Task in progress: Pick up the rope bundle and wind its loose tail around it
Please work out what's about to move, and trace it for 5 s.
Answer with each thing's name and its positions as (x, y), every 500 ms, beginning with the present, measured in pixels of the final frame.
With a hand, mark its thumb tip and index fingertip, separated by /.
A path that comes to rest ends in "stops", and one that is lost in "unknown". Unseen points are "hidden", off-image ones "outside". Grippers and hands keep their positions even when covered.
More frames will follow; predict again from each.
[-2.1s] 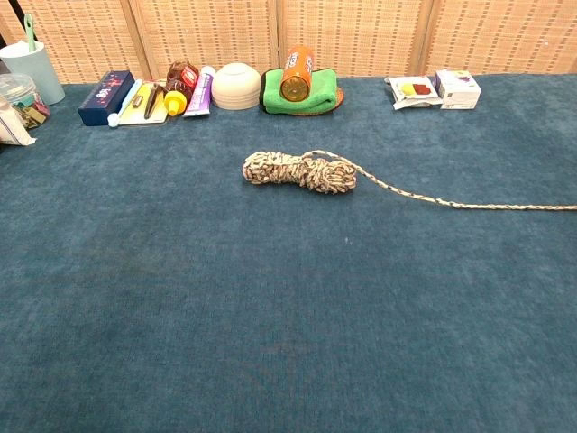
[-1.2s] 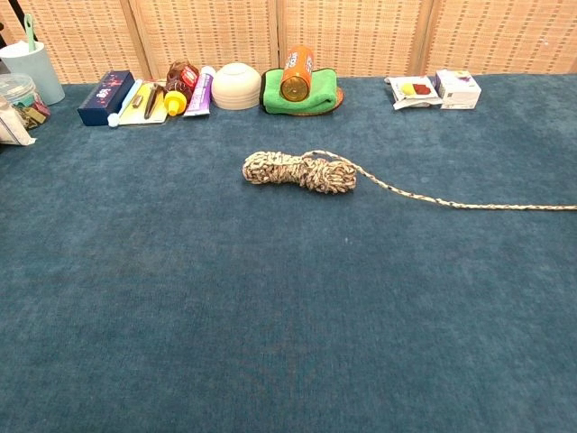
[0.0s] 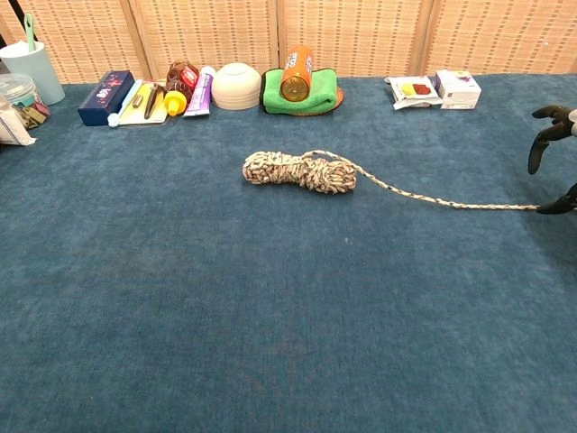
right robot hand: (538, 210)/(532, 172) (530, 205)/(528, 186) (528, 208)/(530, 193) (527, 209)/(530, 198) (527, 208)/(530, 202) (529, 211)/(533, 207) (528, 209)/(532, 205) (528, 209)/(531, 203) (530, 207)/(527, 200) (532, 209)/(530, 203) (531, 209)/(532, 204)

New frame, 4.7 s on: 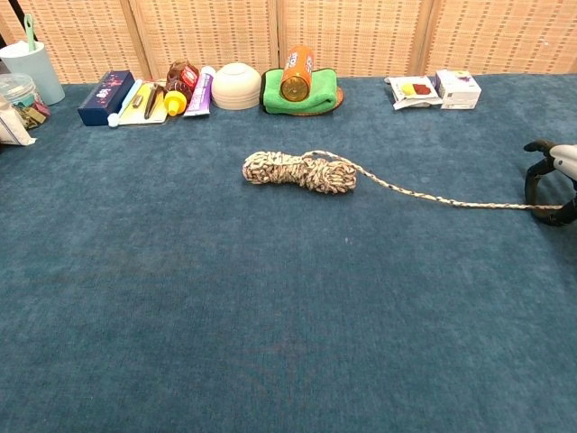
beige braided rope bundle: (299, 171) (299, 171) (299, 171) (299, 171) (299, 171) (299, 171) (299, 171) (299, 174) (294, 169) (280, 160) (265, 159)
left robot hand: outside outside outside (16, 178)/(58, 60) (153, 180)/(198, 83) (222, 181)/(270, 99) (251, 196)/(295, 122) (256, 190)/(287, 145) (258, 177)/(278, 152) (250, 165)/(264, 142) (234, 163)/(247, 141)
right robot hand: (532, 210)/(531, 205) (530, 207)/(532, 203) (535, 199)/(535, 193) (551, 184)/(550, 178) (552, 176)/(551, 170) (556, 168)/(556, 161) (559, 161)/(559, 155) (561, 159)/(561, 152) (561, 156)/(561, 149) (563, 136)/(563, 129) (562, 96)/(561, 89)

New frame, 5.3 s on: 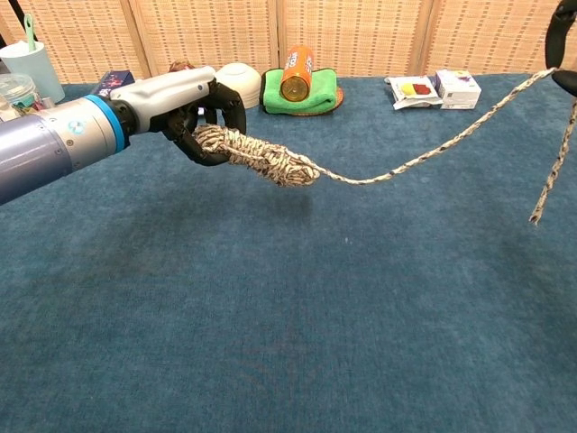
beige braided rope bundle: (257, 155) (244, 173) (243, 175) (266, 141) (314, 95) (348, 74) (353, 78) (349, 90) (342, 108) (333, 136) (325, 158)
left robot hand: (226, 159)/(238, 136) (214, 177)/(226, 154) (208, 177)/(224, 154) (223, 147)/(240, 118) (270, 107)/(281, 75) (308, 89)/(314, 57) (319, 92)/(322, 61) (318, 101)/(321, 71) (313, 116)/(318, 88) (302, 142)/(311, 115) (293, 161)/(304, 136)
right robot hand: (554, 74)/(553, 68) (511, 2)/(508, 0) outside (453, 60)/(453, 53) (448, 86)/(447, 80) (446, 122)/(445, 115) (443, 137)/(443, 129) (429, 133)/(427, 125) (395, 108)/(391, 100) (349, 71)/(348, 63) (331, 40)/(330, 33)

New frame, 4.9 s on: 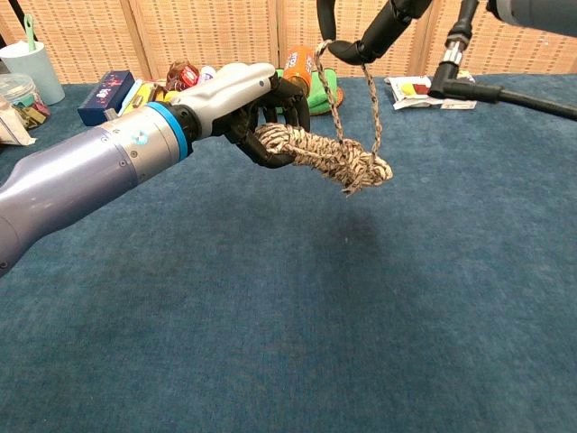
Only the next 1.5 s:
beige braided rope bundle: (325, 155) (327, 170) (333, 172) (346, 153)
left robot hand: (293, 158)/(304, 133) (293, 171)/(307, 147) (296, 173)/(310, 147) (304, 156)/(319, 127)
right robot hand: (329, 46)/(328, 39) (337, 17)/(337, 11) (362, 24)/(361, 19) (383, 63)/(381, 59)

